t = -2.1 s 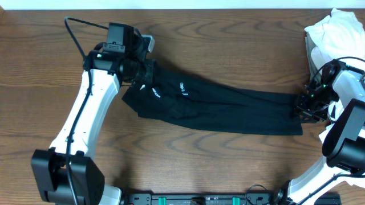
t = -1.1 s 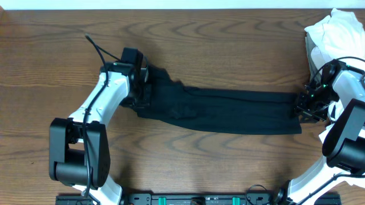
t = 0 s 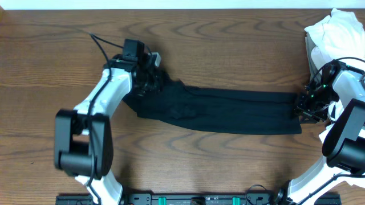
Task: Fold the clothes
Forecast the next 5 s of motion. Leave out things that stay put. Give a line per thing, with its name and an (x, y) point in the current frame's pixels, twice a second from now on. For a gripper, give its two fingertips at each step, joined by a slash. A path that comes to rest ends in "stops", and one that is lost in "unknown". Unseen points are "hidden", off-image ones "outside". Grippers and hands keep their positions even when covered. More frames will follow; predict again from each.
black garment: (204, 106) (204, 106) (204, 106) (204, 106) (203, 106) (209, 104) (220, 102) (209, 102) stops
robot's left gripper: (162, 87)/(163, 87) (162, 101)/(163, 101) (158, 102)/(159, 102) (157, 102)/(158, 102) (157, 103)/(158, 102) (142, 95)/(153, 94) (140, 93)/(152, 93) (140, 96)/(151, 95) stops
robot's right gripper: (292, 118)/(300, 122) (292, 118)/(300, 123) (297, 118)/(314, 129) (288, 110)/(302, 122) (287, 115)/(287, 115) (304, 101)/(304, 101) (283, 86)/(283, 86) (242, 92)/(242, 92) (224, 97)/(236, 98) (239, 102)/(251, 103) (241, 112)/(252, 113)

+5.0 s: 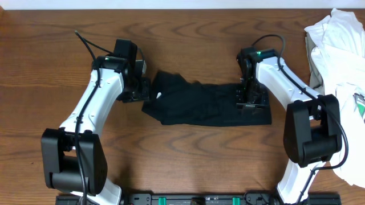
black garment: (206, 102) (206, 102) (206, 102) (206, 102) (206, 102) (211, 103) (201, 102) (188, 101) (178, 101) stops
robot's left gripper: (140, 97)/(151, 96) (140, 97)/(151, 96) (140, 96)/(151, 96) (137, 94)/(155, 93) (149, 90)/(167, 91) (158, 96)/(173, 96) (174, 103)/(174, 103) (158, 98)/(158, 98) (133, 94)/(134, 94) (121, 95)/(135, 90) (120, 91)/(139, 88)
robot's right gripper: (241, 112)/(252, 113) (233, 99)/(245, 100) (222, 80)/(236, 81) (236, 78)/(251, 80) (262, 84)/(281, 87) (262, 85)/(281, 88) stops

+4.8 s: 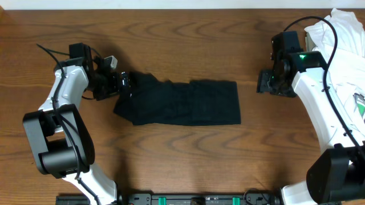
black garment: (177, 101) (177, 102) (176, 102) (169, 100) (162, 98) (159, 97) (165, 97) (170, 97) (172, 97) stops
robot's left gripper: (117, 91)/(136, 86) (129, 95)/(150, 93) (142, 98)/(142, 98) (115, 87)/(115, 87) (118, 82)/(119, 82) (159, 79)/(159, 79) (180, 84)/(192, 88) (157, 76)/(172, 79) (137, 71)/(152, 70) (141, 77)/(157, 77) (143, 82)/(159, 82)
robot's right gripper: (261, 87)/(280, 90) (261, 87)/(280, 91) (261, 88)/(280, 91) (261, 89)/(280, 92) (260, 92)/(279, 95) (261, 96)/(280, 99) (260, 96)/(279, 99) (247, 90)/(265, 92) (191, 87)/(205, 84) (190, 100)/(202, 99) (205, 107)/(205, 107)

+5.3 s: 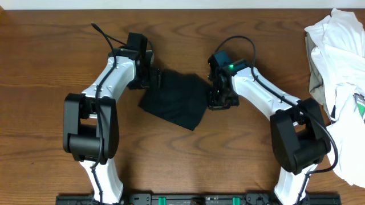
black garment: (175, 98) (173, 104) (165, 113) (165, 113) (165, 113) (165, 113) (132, 100) (91, 88) (83, 90) (79, 91) (80, 90)
robot's left gripper: (144, 84)/(160, 83) (143, 103)/(151, 103) (131, 120)/(141, 119) (132, 73)/(157, 75) (150, 96)/(169, 97) (162, 101)/(163, 101) (116, 84)/(117, 84) (66, 92)/(69, 88) (34, 89)/(47, 70) (71, 66)/(72, 66) (101, 73)/(101, 73)
robot's right gripper: (212, 108)/(217, 108) (223, 111)/(236, 111) (246, 108)/(260, 110) (247, 109)/(261, 111) stops

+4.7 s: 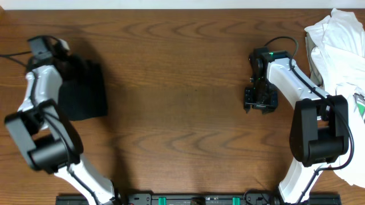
robot's left gripper: (87, 67)/(87, 67) (109, 72)/(109, 72) (113, 74)/(123, 67) (113, 60)/(138, 59) (112, 72)/(140, 73) (104, 92)/(136, 95) (107, 107)/(138, 110) stops
robot's right gripper: (248, 112)/(262, 114) (248, 112)/(262, 114) (248, 112)/(262, 113) (247, 85)/(264, 88) (261, 72)/(292, 75) (278, 99)/(311, 105) (273, 136)/(306, 142) (277, 139)/(310, 146) (282, 125)/(316, 130) (272, 109)/(303, 110) (263, 114)/(293, 113)

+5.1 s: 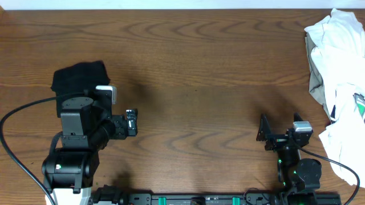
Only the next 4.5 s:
robot's left gripper: (108, 107)/(138, 110) (108, 107)/(138, 110) (108, 107)/(138, 110) (106, 108)/(137, 110) (105, 120)/(135, 123) (110, 117)/(139, 121) (104, 108)/(136, 113) (106, 112)/(136, 116) stops

